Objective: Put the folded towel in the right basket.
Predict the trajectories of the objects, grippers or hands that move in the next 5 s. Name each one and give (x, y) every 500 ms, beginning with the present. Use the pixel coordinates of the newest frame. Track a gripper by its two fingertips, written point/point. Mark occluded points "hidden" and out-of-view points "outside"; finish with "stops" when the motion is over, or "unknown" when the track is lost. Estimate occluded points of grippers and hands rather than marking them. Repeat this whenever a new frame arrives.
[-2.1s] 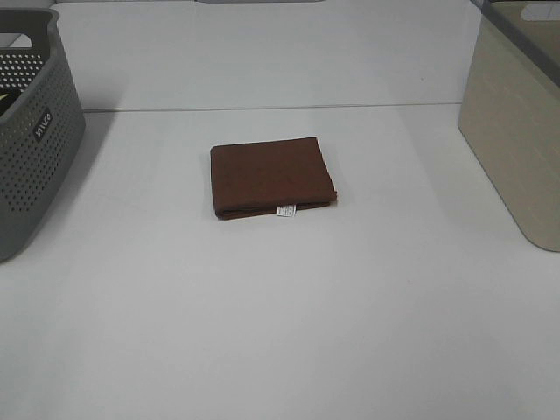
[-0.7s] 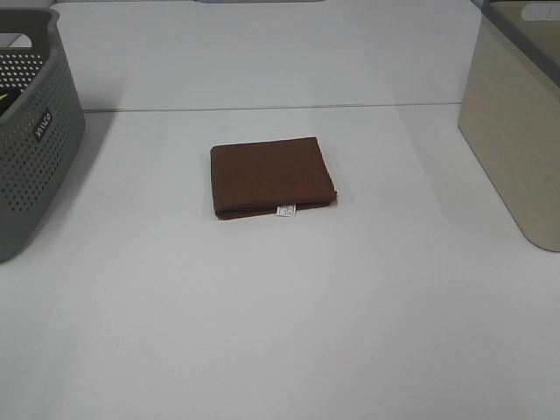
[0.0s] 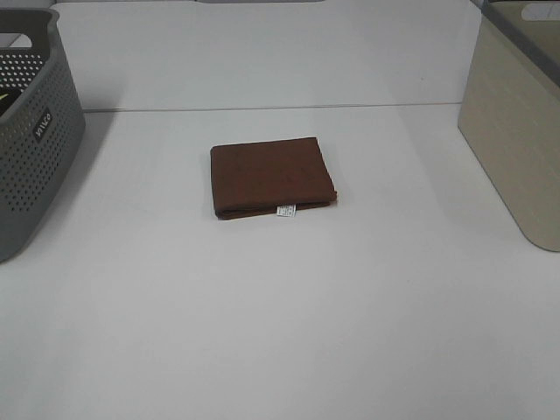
black robot gripper: outside outside outside outside outside outside outside outside (326, 125)/(371, 132) (308, 141)/(355, 147) (291, 156)/(338, 162)

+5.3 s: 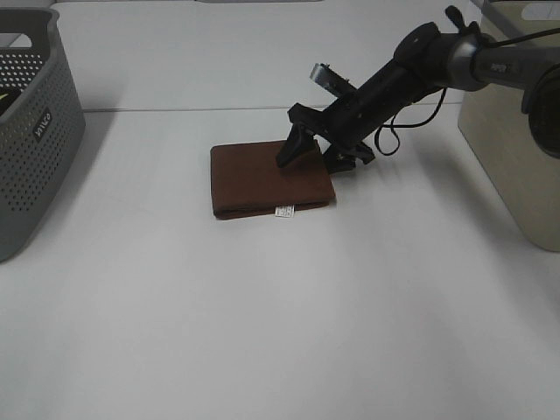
folded brown towel: (271, 178) (268, 178) (330, 109) (422, 24) hidden hidden hidden hidden hidden hidden hidden
black robot gripper: (280, 166)/(327, 172) (289, 173)/(304, 174) (328, 89)/(334, 90) outside outside outside outside outside outside outside outside

